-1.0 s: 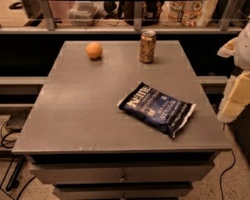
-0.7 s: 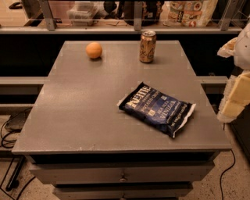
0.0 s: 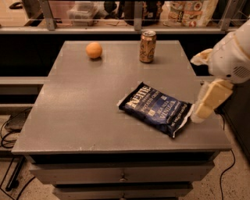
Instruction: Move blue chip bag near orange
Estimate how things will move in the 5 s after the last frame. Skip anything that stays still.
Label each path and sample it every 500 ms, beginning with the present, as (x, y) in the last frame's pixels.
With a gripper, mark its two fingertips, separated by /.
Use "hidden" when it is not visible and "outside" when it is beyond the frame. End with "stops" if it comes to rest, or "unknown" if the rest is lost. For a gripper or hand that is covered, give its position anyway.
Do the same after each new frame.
blue chip bag: (157, 109) (157, 109) (157, 109) (155, 105) (152, 97) (149, 92) (146, 87) (139, 80) (129, 68) (121, 60) (113, 55)
robot gripper: (195, 120)/(191, 61) (175, 123)/(175, 70) (162, 126)/(166, 79) (157, 118)/(160, 86) (154, 100)/(157, 88) (152, 93)/(154, 82) (149, 86)/(151, 77) (141, 80)/(144, 71) (131, 68)/(135, 60) (123, 58)/(128, 51) (116, 53)/(120, 46)

